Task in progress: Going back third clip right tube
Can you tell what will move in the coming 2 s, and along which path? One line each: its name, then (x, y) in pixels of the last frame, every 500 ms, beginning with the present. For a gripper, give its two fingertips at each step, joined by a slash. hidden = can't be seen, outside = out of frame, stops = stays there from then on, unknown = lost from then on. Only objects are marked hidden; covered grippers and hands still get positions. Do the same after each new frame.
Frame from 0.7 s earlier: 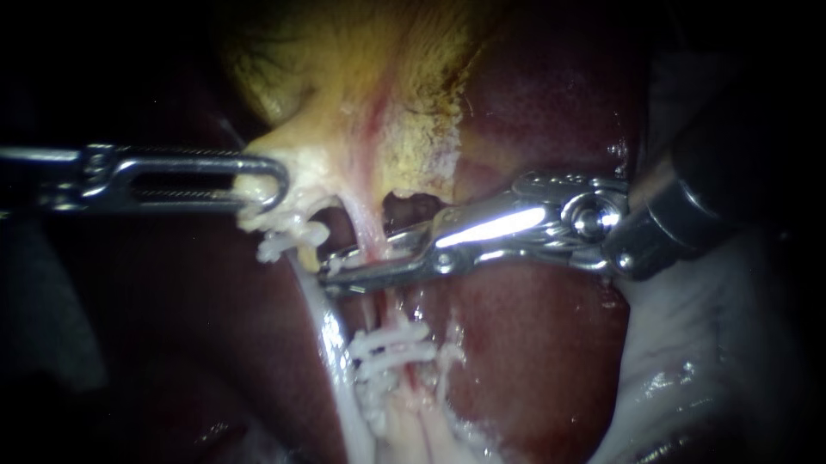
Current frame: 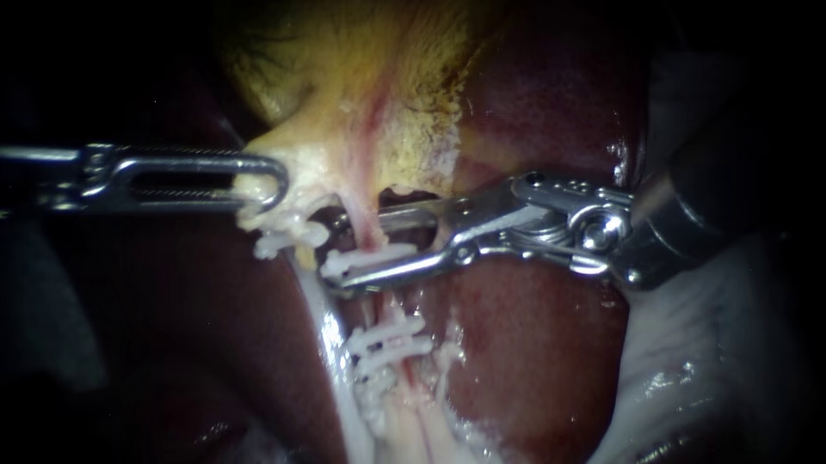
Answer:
white surgical clip: (369, 259) (368, 259) (368, 259) (395, 255) (422, 251)
yellow gallbladder: (351, 95) (351, 95) (351, 95) (368, 94) (385, 93)
white surgical clip: (290, 238) (290, 238) (290, 238) (323, 244) (355, 249)
white surgical clip: (386, 334) (385, 334) (385, 334) (403, 331) (422, 327)
white surgical clip: (392, 353) (392, 353) (392, 353) (409, 352) (426, 351)
left gripper: (287, 183)/(279, 191) (287, 183)/(279, 191) (287, 183)/(279, 191) (339, 198)/(330, 208) (392, 213)/(382, 224)
right gripper: (324, 219)/(327, 285) (400, 209)/(405, 281) (476, 198)/(483, 277) (485, 200)/(490, 280) (493, 202)/(497, 284)

